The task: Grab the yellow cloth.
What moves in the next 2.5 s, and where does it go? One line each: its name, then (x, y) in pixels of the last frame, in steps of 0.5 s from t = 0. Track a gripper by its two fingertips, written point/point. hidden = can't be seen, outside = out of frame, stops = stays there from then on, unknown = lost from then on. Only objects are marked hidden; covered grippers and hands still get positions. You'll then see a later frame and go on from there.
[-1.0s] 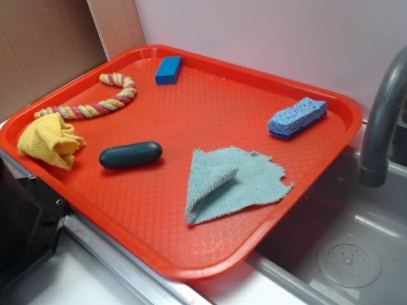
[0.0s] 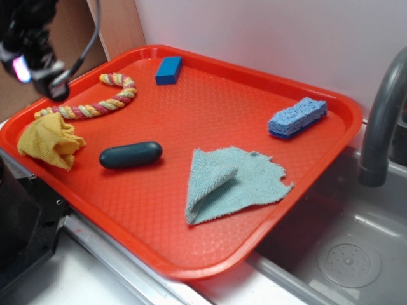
yellow cloth: (50, 141) (53, 145) (56, 149) (63, 126) (73, 85) (81, 53)
robot's right gripper: (26, 80)/(55, 95) (34, 127)/(48, 139) (56, 150)/(68, 167) (57, 146)/(67, 157) (58, 122)/(66, 128) (82, 26)/(93, 29)

